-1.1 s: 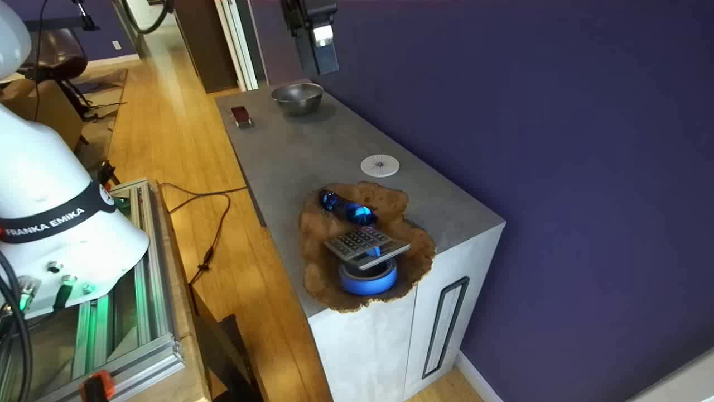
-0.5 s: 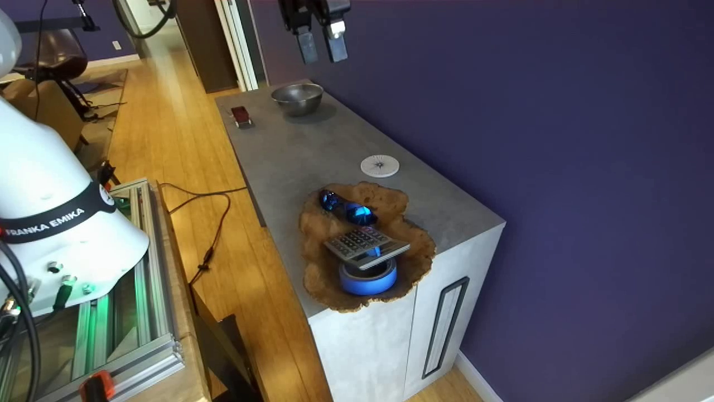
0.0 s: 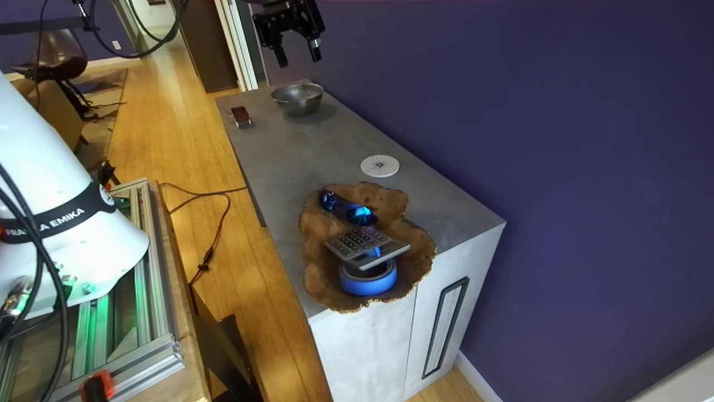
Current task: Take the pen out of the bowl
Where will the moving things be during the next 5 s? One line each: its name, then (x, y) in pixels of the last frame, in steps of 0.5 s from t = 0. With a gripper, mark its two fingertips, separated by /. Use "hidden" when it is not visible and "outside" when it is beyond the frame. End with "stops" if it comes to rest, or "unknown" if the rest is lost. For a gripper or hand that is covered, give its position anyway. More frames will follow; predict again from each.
small dark pen: hidden hidden hidden hidden hidden hidden hidden hidden hidden (295, 77) (268, 74)
gripper: (317, 61)/(287, 67) (306, 68)/(276, 74) (308, 63)/(278, 71) (296, 66)/(271, 74) (302, 73)/(279, 81) (308, 80)/(287, 90) (309, 94)/(296, 101) (309, 104)/(305, 106) (310, 97)/(307, 99) (295, 73)/(293, 75) (258, 67)/(255, 68)

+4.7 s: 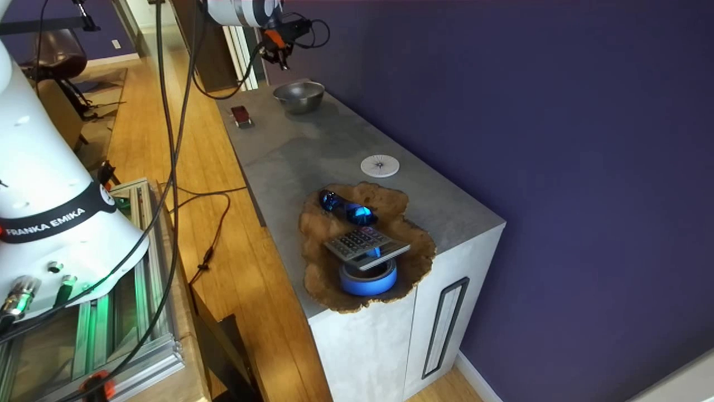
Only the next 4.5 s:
small dark pen: (286, 67) (253, 80) (248, 88) (246, 96) (243, 103) (241, 109) stops
gripper: (284, 67)/(281, 69) (249, 77)/(245, 78) (243, 91)/(239, 92) (245, 105)/(242, 105) (244, 105)/(240, 106) (242, 110)/(238, 111) (241, 108)/(238, 108) (242, 110)/(239, 110) (244, 112)/(237, 113) (252, 101)/(232, 104)

